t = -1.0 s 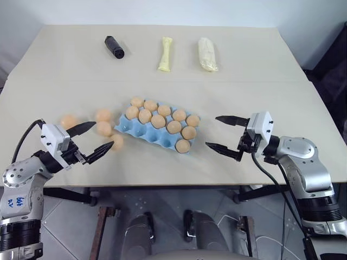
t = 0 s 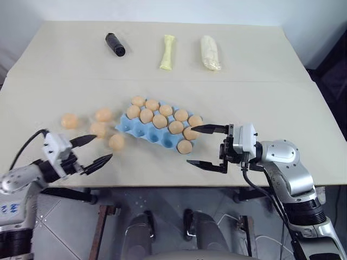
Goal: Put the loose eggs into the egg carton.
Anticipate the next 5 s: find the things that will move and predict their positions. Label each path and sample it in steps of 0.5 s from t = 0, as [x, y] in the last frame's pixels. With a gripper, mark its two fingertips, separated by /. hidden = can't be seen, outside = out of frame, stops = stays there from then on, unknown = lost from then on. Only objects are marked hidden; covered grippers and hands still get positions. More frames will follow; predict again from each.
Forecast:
brown egg: [117, 142] [114, 145] [131, 142] [151, 140] [165, 138] [169, 138] [163, 139] stops
brown egg: [99, 129] [90, 132] [92, 131] [93, 131] [92, 132] [95, 130] [89, 133] [95, 131] [147, 128] [149, 129] [150, 130]
brown egg: [70, 121] [68, 122] [69, 121] [70, 121] [67, 122] [71, 120] [63, 124] [65, 123] stops
left gripper: [97, 135]/[113, 154] [113, 137]/[126, 150] [123, 132]/[135, 145] [136, 126]/[148, 144] [130, 127]/[143, 149] [59, 151]/[85, 160] [78, 123]/[101, 131] [91, 124]/[106, 129] [146, 120]/[157, 131] [105, 133]/[122, 141] [63, 146]/[86, 152]
right gripper: [191, 128]/[187, 161] [195, 127]/[188, 157] [197, 127]/[189, 156] [199, 126]/[191, 155] [199, 123]/[191, 154] [190, 128]/[185, 159] [190, 128]/[185, 159] [194, 129]/[187, 158] [196, 126]/[188, 155] [192, 126]/[185, 155] [189, 127]/[182, 156]

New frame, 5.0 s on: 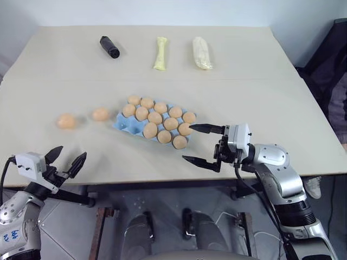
brown egg: [164, 136] [162, 137] [160, 136] [158, 136] [158, 136] [156, 136] [155, 136] [154, 138] [150, 139] stops
brown egg: [150, 130] [147, 130] [145, 130] [143, 130] [143, 130] [141, 131] [140, 131] [139, 133] [135, 134] stops
brown egg: [100, 114] [98, 115] [97, 116] [97, 116] [106, 113] [118, 122] [125, 128] [124, 130] [120, 131] stops
brown egg: [66, 121] [62, 123] [60, 124] [58, 125] [57, 125] [55, 127] [54, 128] [52, 129] [49, 130] [66, 124] [105, 123]
left gripper: [63, 146]/[86, 152] [70, 136]/[90, 141] [82, 123]/[98, 126] [93, 109]/[105, 112] [86, 108]/[102, 114] [76, 120]/[97, 129] [55, 140]/[80, 145] [30, 145]/[57, 140] [41, 126]/[65, 122] [59, 120]/[77, 119] [103, 115]/[117, 122]

